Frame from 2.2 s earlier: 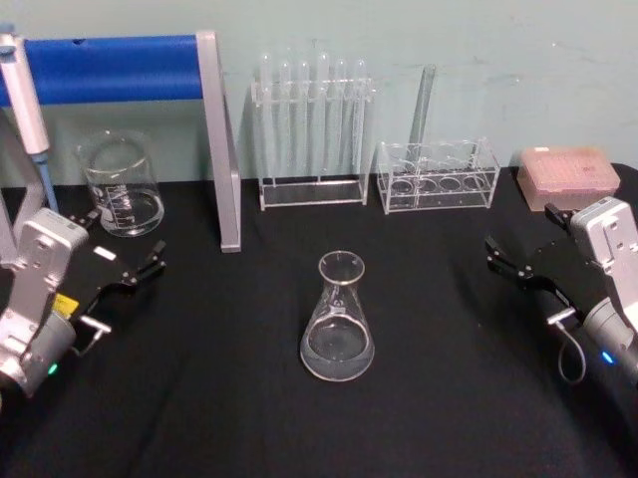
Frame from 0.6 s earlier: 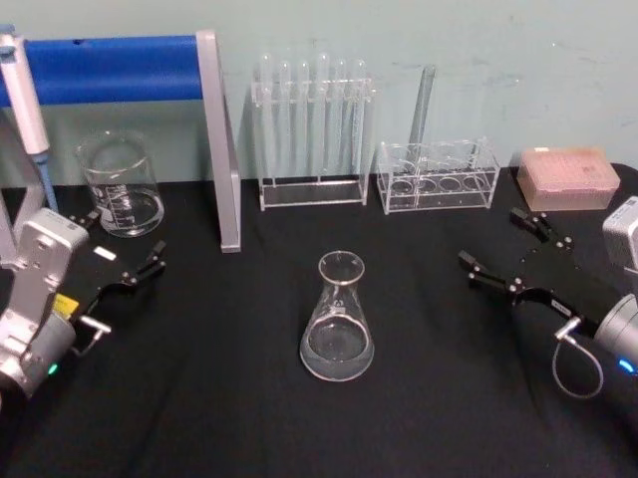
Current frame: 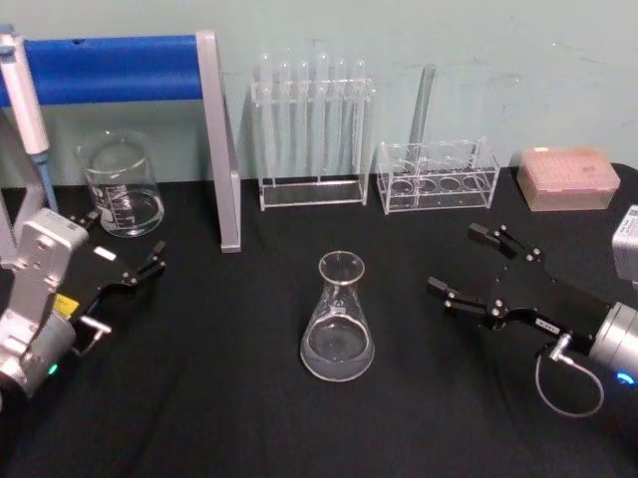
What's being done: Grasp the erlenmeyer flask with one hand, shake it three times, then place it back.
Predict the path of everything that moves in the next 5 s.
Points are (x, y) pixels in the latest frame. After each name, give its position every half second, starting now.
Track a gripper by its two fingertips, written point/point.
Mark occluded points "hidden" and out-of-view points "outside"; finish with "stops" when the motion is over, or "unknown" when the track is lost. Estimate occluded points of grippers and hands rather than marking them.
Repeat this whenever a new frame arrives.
robot's right gripper: (434, 284)/(473, 233) (410, 299)/(442, 245) (380, 305)/(408, 251) (350, 308)/(373, 255) (338, 305)/(361, 253) (332, 304)/(354, 253) (329, 305)/(351, 254) (327, 306)/(349, 256) (327, 308)/(349, 257) (327, 307)/(349, 257) (330, 296)/(343, 266)

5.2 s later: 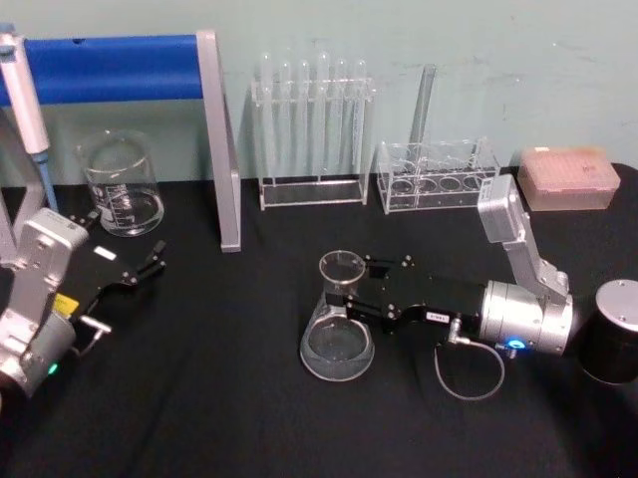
glass erlenmeyer flask: (338, 320) (339, 319) (341, 297) (376, 251) (440, 223) (444, 223) (408, 230) (377, 236) (418, 229) (488, 232) (433, 237)
robot's right gripper: (332, 292)/(342, 269) (332, 292)/(342, 269) (333, 270)/(346, 249) (377, 210)/(398, 193) (447, 183)/(474, 173) (452, 184)/(479, 175) (380, 198)/(405, 185) (342, 208)/(366, 193) (420, 191)/(447, 180) (508, 195)/(538, 190) (431, 200)/(459, 190)

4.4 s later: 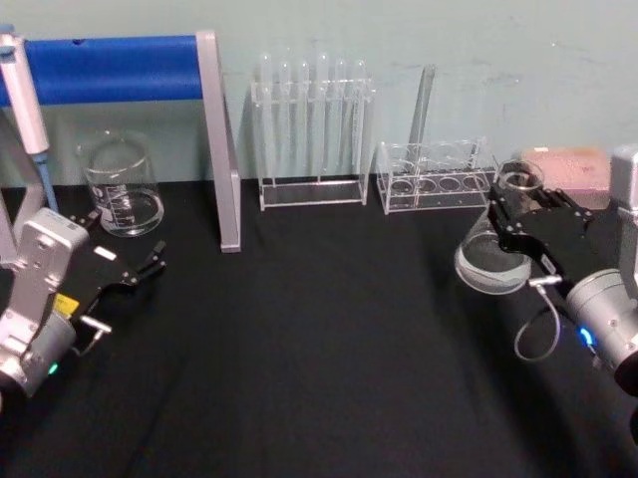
glass erlenmeyer flask: (499, 231) (444, 236) (371, 245) (417, 233) (497, 233) (492, 236) (395, 249) (374, 250) (451, 238) (497, 238) (458, 244)
robot's right gripper: (504, 194)/(534, 188) (456, 198)/(484, 190) (356, 213)/(381, 198) (407, 198)/(433, 186) (506, 196)/(535, 190) (504, 199)/(534, 192) (388, 214)/(414, 201) (354, 219)/(378, 205) (455, 197)/(482, 188) (517, 203)/(546, 197) (467, 205)/(494, 197)

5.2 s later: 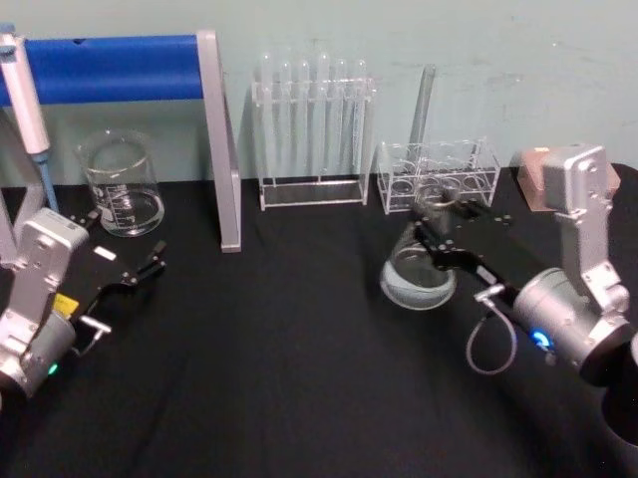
glass erlenmeyer flask: (423, 247) (371, 255) (371, 258) (368, 267) (367, 281) (360, 297) (356, 306) (353, 310) (350, 312) stops
robot's right gripper: (421, 212)/(446, 200) (367, 222)/(391, 207) (370, 222)/(393, 207) (365, 233)/(386, 217) (363, 249)/(382, 230) (357, 266)/(373, 246) (353, 275)/(368, 255) (350, 279)/(365, 259) (346, 281)/(360, 261) (343, 285)/(357, 264) (342, 287)/(356, 267)

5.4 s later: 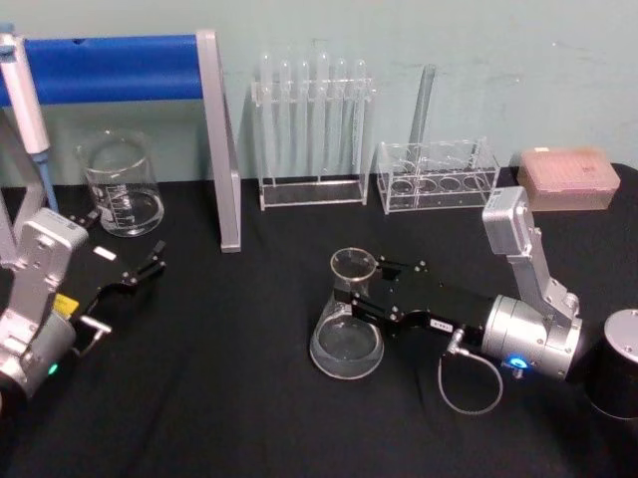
robot's right gripper: (342, 288)/(356, 267) (342, 288)/(357, 267) (343, 288)/(357, 267) (337, 298)/(363, 259) (335, 302)/(366, 256) (335, 302)/(366, 256) (343, 317)/(374, 269) (384, 315)/(419, 271) (427, 262)/(475, 231) (441, 234)/(495, 212) (442, 239)/(495, 219)

